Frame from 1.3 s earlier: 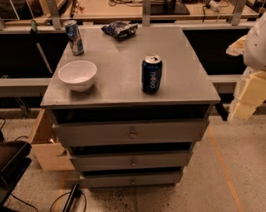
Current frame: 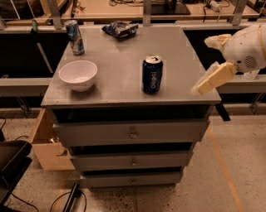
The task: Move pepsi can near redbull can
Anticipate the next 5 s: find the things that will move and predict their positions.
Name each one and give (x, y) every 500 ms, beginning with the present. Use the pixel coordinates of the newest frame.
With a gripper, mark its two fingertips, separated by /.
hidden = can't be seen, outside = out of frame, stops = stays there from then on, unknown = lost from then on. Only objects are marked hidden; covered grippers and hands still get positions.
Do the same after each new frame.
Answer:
blue pepsi can: (152, 74) (152, 74) (152, 74) (152, 74) (152, 74) (152, 73) (151, 73) (149, 71) (138, 53) (123, 28) (104, 22)
robot gripper: (193, 91)/(205, 41) (179, 84)/(196, 41) (172, 81)/(190, 40) (168, 82)/(187, 42) (153, 84)/(174, 48) (147, 75)/(159, 55) (144, 72)/(154, 57) (143, 70)/(152, 55) (131, 52)/(140, 38) (114, 26)/(124, 14) (95, 18)/(106, 12)

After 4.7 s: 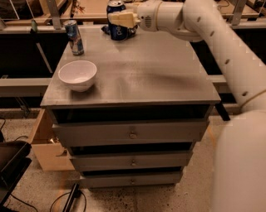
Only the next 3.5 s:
blue pepsi can: (118, 20) (103, 24) (98, 28) (99, 37) (98, 39) (97, 39) (96, 39) (95, 41)
robot gripper: (108, 17)/(118, 7) (93, 20)/(104, 13) (88, 24)/(99, 17) (90, 34)/(100, 26) (89, 36)/(99, 28) (89, 36)/(99, 28) (88, 37)/(98, 28) (84, 42)/(105, 26)

